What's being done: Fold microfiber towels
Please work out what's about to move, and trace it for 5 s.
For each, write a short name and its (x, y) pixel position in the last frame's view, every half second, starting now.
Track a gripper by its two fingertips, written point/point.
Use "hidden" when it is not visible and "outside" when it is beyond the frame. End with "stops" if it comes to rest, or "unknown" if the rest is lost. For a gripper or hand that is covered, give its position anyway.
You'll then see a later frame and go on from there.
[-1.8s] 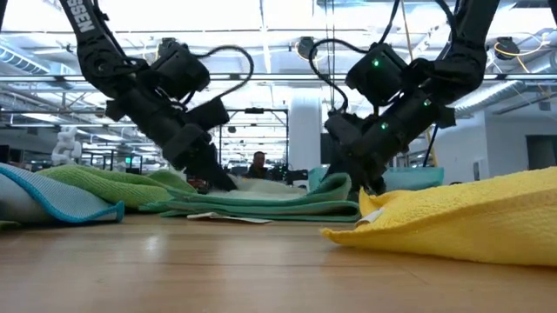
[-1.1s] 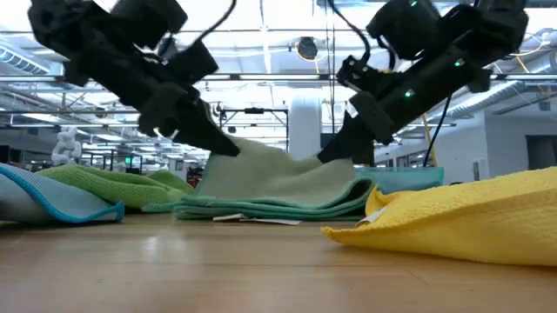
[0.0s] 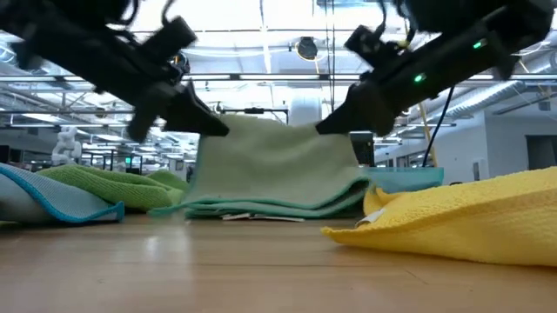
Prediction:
pale green microfiber towel: (274, 170) (274, 175) (273, 178) (272, 187) (270, 195) (267, 200) (267, 200) (270, 200) (272, 200) stops
robot's left gripper: (228, 131)/(228, 131) (228, 146)/(228, 146) (210, 154)/(207, 154) (219, 126)/(208, 113) (250, 108)/(250, 99) (243, 205)/(244, 204) (266, 124)/(266, 122) (256, 214)/(256, 214) (255, 146)/(256, 143) (245, 195)/(251, 177) (258, 229)/(257, 223)
robot's right gripper: (317, 131)/(318, 130) (327, 159)/(327, 159) (333, 159)/(332, 160) (346, 151)/(337, 165) (306, 81)/(302, 102) (296, 192)/(296, 193) (292, 178)/(292, 178) (303, 185)/(303, 185) (308, 161)/(308, 161) (360, 141)/(358, 144) (372, 150)/(370, 154)

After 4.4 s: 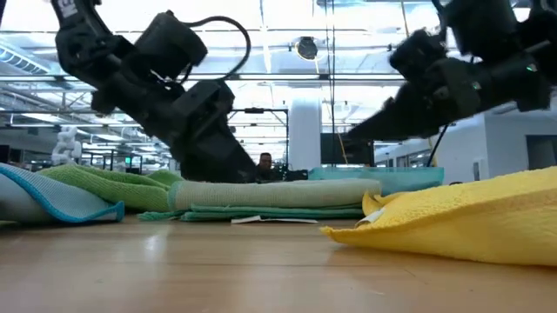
pale green microfiber towel: (272, 200) (275, 200) (272, 186) (262, 143) (264, 138) (268, 133) (279, 123) (307, 118) (336, 113) (315, 75) (320, 58)
robot's left gripper: (246, 187)/(254, 171) (256, 227)/(259, 213) (262, 185)/(260, 185) (254, 130)/(253, 132) (256, 125)/(255, 127) (261, 119)/(260, 121) (261, 112)/(263, 116) (252, 72)/(259, 70) (275, 38)/(280, 26) (277, 37)/(288, 26) (276, 56)/(289, 45)
robot's right gripper: (350, 135)/(348, 138) (372, 152)/(370, 156) (334, 135)/(339, 143) (287, 70)/(294, 90) (296, 92)/(299, 112) (282, 113)/(284, 122) (297, 105)/(297, 106) (339, 101)/(339, 101) (348, 93)/(349, 94) (330, 59)/(330, 60) (330, 39)/(330, 40)

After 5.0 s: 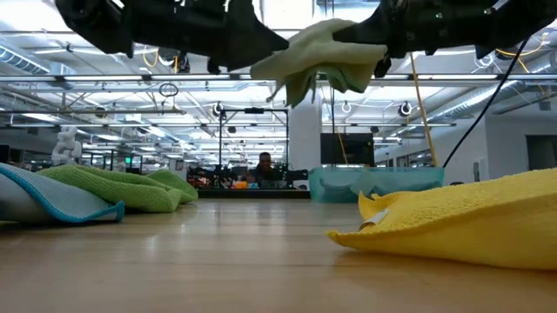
pale green microfiber towel: (320, 58) (309, 50) (304, 47) (304, 52) (304, 52) (305, 46) (305, 50) (306, 45) (309, 50) (310, 45) (305, 67)
robot's left gripper: (276, 56)/(289, 45) (286, 56)/(295, 32) (289, 38)/(286, 6) (288, 49)/(284, 17) (289, 50)/(287, 13) (302, 48)/(305, 11) (309, 55)/(312, 32) (311, 44)/(313, 22) (322, 56)/(327, 28) (324, 44)/(326, 26) (319, 57)/(320, 52)
robot's right gripper: (330, 39)/(330, 40) (310, 27)/(310, 28) (308, 31)/(308, 32) (308, 35)/(308, 36) (308, 33)/(308, 34) (304, 28)/(305, 29) (302, 32)/(302, 33) (302, 27)/(302, 29) (302, 31)/(302, 32) (303, 25)/(303, 27) (309, 34)/(309, 44)

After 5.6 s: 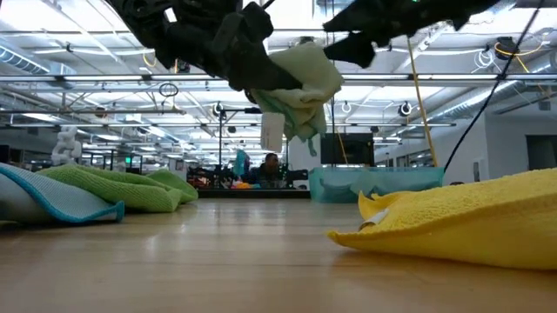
pale green microfiber towel: (298, 92) (298, 93) (298, 93) (310, 97) (332, 103) (358, 126) (387, 157) (399, 168) (399, 165) (390, 166) (389, 166)
robot's left gripper: (301, 92)/(300, 89) (300, 95)/(299, 92) (301, 93)/(300, 90) (285, 103)/(285, 91) (247, 117)/(253, 115) (260, 99)/(262, 95) (260, 94)/(261, 90) (260, 94)/(261, 90) (260, 94)/(261, 90) (260, 94)/(262, 90) (265, 88)/(266, 83)
robot's right gripper: (320, 29)/(318, 55) (292, 58)/(288, 81) (291, 69)/(290, 73) (307, 56)/(307, 59) (329, 69)/(330, 72) (353, 103)/(355, 106) (386, 141)/(388, 144) (399, 165)/(408, 170) (400, 147)/(414, 150) (390, 128)/(403, 130) (348, 135)/(349, 135)

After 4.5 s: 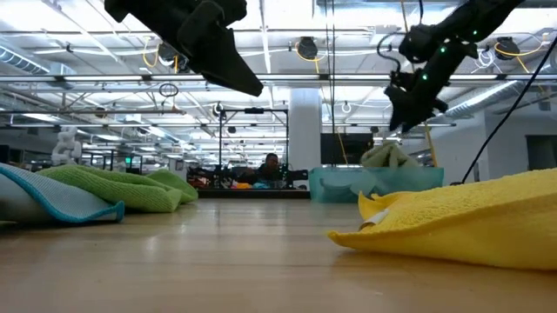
pale green microfiber towel: (390, 166) (389, 166) (392, 170) (396, 179) (396, 177) (395, 177) (390, 178) (385, 175) (386, 176) (387, 177) (390, 178)
robot's left gripper: (260, 94)/(262, 90) (265, 88)/(266, 83) (265, 88)/(266, 84) (265, 88)/(266, 83) (265, 88)/(267, 83) (266, 87)/(267, 82) (266, 87)/(267, 82) (266, 87)/(267, 82) (269, 82)/(271, 77) stops
robot's right gripper: (390, 128)/(403, 130) (348, 135)/(349, 135) (373, 162)/(373, 162) (389, 183)/(389, 183) (392, 155)/(392, 155) (406, 172)/(406, 172) (400, 187)/(400, 187) (383, 141)/(383, 141) (391, 174)/(391, 174) (397, 192)/(397, 192) (406, 169)/(406, 169)

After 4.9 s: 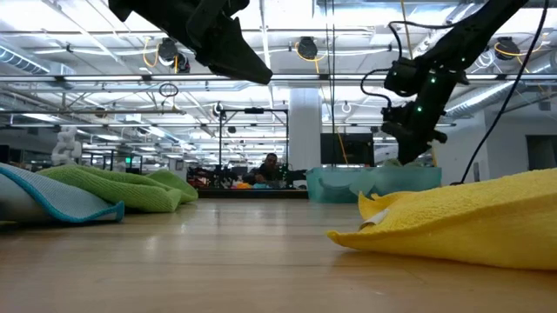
pale green microfiber towel: (388, 177) (401, 181) (404, 178) (402, 177) stops
yellow microfiber towel: (468, 222) (468, 222) (468, 222) (468, 222) (468, 222) (468, 222) (468, 222) (468, 222) (468, 222) (467, 221) (457, 217)
robot's left gripper: (269, 81)/(271, 77) (270, 81)/(271, 77) (270, 81)/(271, 77) (270, 80)/(272, 76) (270, 80)/(272, 76) (271, 80)/(272, 75) (272, 73)/(273, 65) (303, 92)/(306, 81) (352, 173)/(376, 174) (369, 220)/(382, 221) (333, 129)/(334, 129)
robot's right gripper: (401, 166)/(401, 166) (411, 191)/(411, 191) (409, 161)/(409, 161) (422, 171)/(422, 171) (415, 189)/(415, 189) (420, 155)/(420, 155) (431, 122)/(433, 122) (412, 112)/(412, 113) (435, 116)/(433, 119) (431, 96)/(429, 98) (433, 122)/(431, 124)

